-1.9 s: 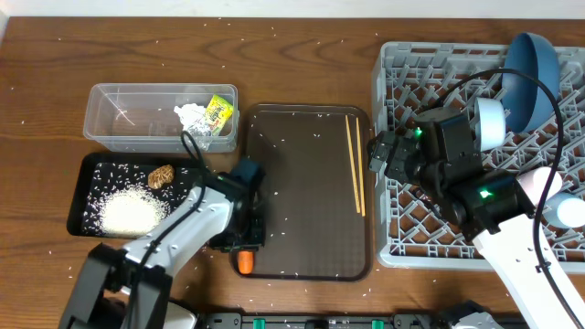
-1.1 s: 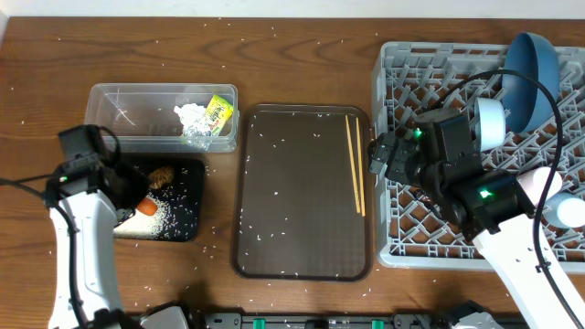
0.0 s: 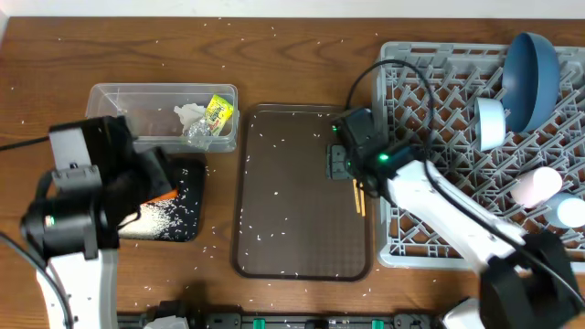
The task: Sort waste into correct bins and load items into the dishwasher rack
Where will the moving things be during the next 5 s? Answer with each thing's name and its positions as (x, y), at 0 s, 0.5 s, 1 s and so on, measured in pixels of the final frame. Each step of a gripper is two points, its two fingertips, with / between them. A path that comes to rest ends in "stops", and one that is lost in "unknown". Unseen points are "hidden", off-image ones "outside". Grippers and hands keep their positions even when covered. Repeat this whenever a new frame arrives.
wooden chopstick: (353, 164) (348, 164) (344, 164) (341, 166) (372, 154) (396, 158) (399, 169) stops
wooden chopstick: (360, 166) (360, 166) (360, 166) (360, 166) (360, 166) (360, 166) (360, 166) (360, 166) (358, 167) (360, 165) (403, 146)
robot's left gripper: (149, 176)/(178, 164) (149, 179)/(199, 166) stops
robot's right gripper: (330, 158)/(359, 158) (331, 164)/(358, 164) (333, 163)/(351, 162) (339, 164)/(339, 164) (354, 146)/(354, 146) (403, 151)/(407, 151) (343, 154)/(359, 151) (340, 168)/(354, 167) (350, 166)/(358, 165) (348, 167)/(348, 167) (398, 136)/(398, 136)

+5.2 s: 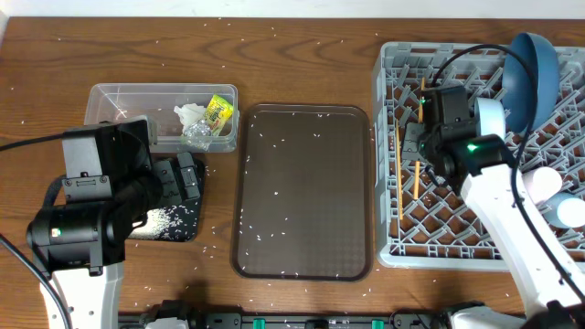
wooden chopstick: (420, 139) (411, 151) (402, 163) (399, 168) stops
robot's left gripper: (149, 179)/(199, 167) (149, 179)/(199, 167) (149, 179)/(199, 166) (149, 179)/(199, 166) (149, 179)/(199, 167) (149, 179)/(199, 167) (149, 179)/(199, 167) (149, 179)/(199, 167) (115, 155)/(174, 147) (133, 186)/(189, 187) (156, 179)/(206, 181)
robot's right gripper: (417, 138)/(417, 138) (388, 145)/(416, 147) (391, 187)/(439, 181) (441, 173)/(503, 166) (445, 186)/(502, 187) (427, 184)/(478, 183) stops

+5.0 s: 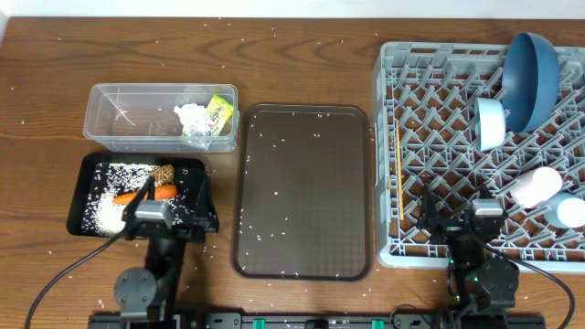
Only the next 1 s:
robot's left gripper: (156, 179)/(206, 181) (167, 184)/(213, 186) (167, 184)/(213, 186)

